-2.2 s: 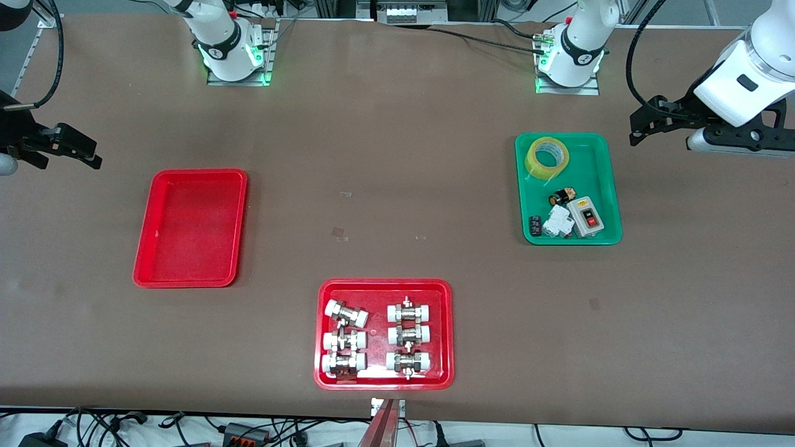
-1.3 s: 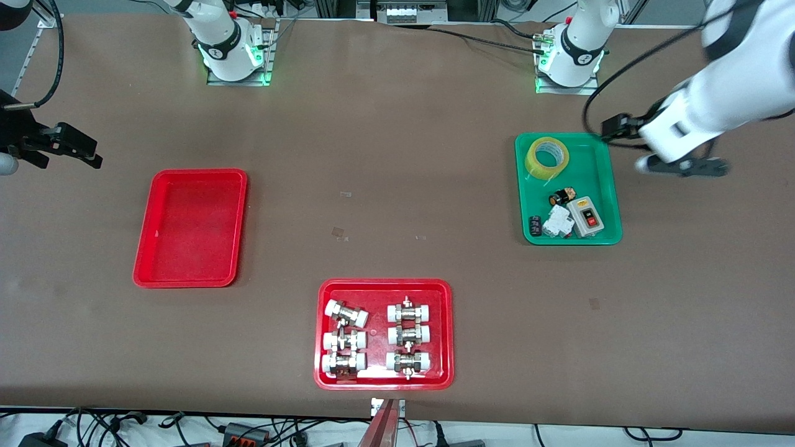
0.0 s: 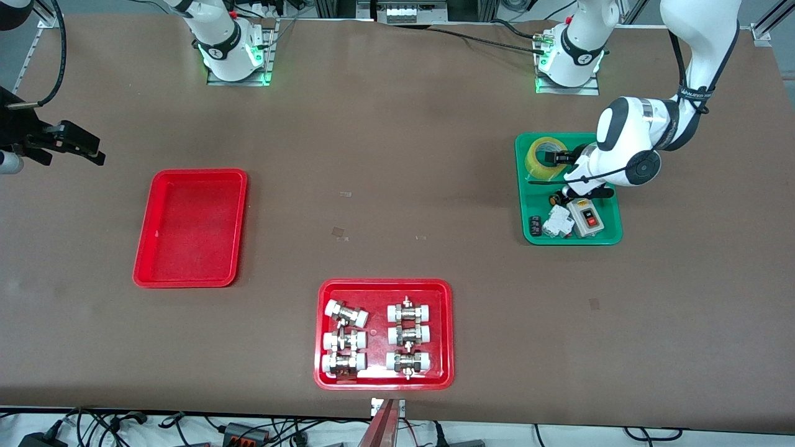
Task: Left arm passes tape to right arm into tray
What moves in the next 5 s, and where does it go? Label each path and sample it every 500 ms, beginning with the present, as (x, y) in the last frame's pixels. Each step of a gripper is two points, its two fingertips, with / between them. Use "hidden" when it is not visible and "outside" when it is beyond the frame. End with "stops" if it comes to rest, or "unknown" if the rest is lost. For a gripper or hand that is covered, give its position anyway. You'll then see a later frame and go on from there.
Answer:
yellow tape roll: (547, 158) (548, 157) (538, 152) (509, 138) (476, 123) (419, 112) (393, 118) (395, 119) (399, 119) (403, 119) (405, 120)
robot's left gripper: (549, 156)/(578, 156) (559, 155)/(570, 156) (563, 156)/(570, 157) (580, 158)/(588, 160) (493, 124)/(501, 128) (412, 108)/(419, 112) (411, 119)/(419, 122) (413, 121)/(421, 124) (416, 121)/(424, 124) (419, 121)/(427, 124) (425, 121)/(432, 124)
robot's right gripper: (51, 161)/(100, 161) (51, 160)/(101, 160) (51, 160)/(101, 160) (51, 160)/(100, 160) (61, 163)/(109, 162) (128, 174)/(167, 169) (213, 166)/(242, 149) (315, 165)/(346, 147) (354, 145)/(390, 126) (360, 141)/(397, 121) (368, 134)/(405, 114)

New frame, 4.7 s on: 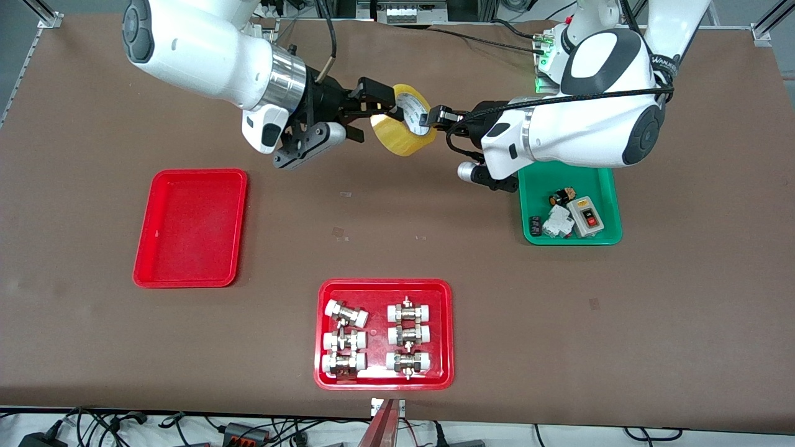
yellow tape roll: (404, 119) (406, 120) (409, 120) (409, 120) (408, 125) (362, 162) (250, 218) (200, 234) (200, 231) stops
robot's left gripper: (421, 120)/(428, 123) (425, 121)/(432, 124) (426, 121)/(433, 124) (426, 121)/(433, 124) (429, 118)/(450, 126) (514, 140)/(550, 149) (576, 161)/(620, 174) (651, 152)/(703, 158) (645, 134)/(698, 138) (642, 143)/(694, 145) (642, 158)/(693, 160)
robot's right gripper: (364, 137)/(401, 117) (370, 133)/(405, 114) (373, 131)/(407, 112) (384, 127)/(405, 115) (383, 131)/(404, 119) (360, 152)/(380, 144) (215, 226)/(226, 227) (176, 239)/(182, 241) (182, 233)/(187, 234) stops

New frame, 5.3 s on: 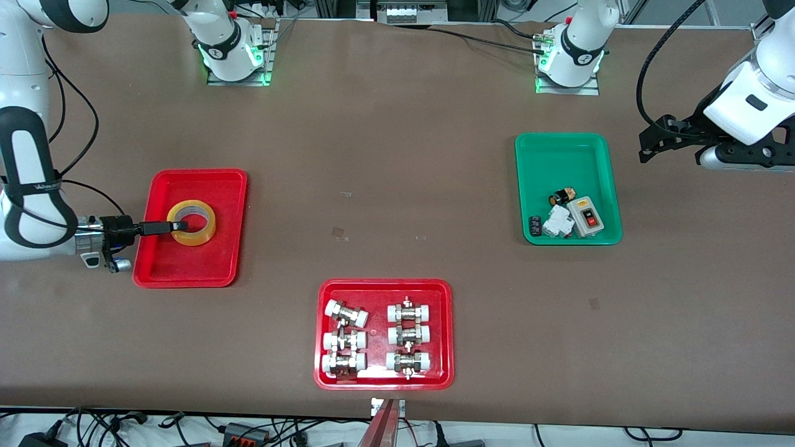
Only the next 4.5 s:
robot's right gripper: (175, 225)/(186, 225) (145, 228)/(169, 224) (86, 217)/(123, 219) (57, 208)/(104, 211) (25, 224)/(76, 228) (3, 209)/(56, 215) (6, 203)/(59, 208) (29, 176)/(79, 179) (35, 158)/(85, 160) (39, 158)/(89, 160)

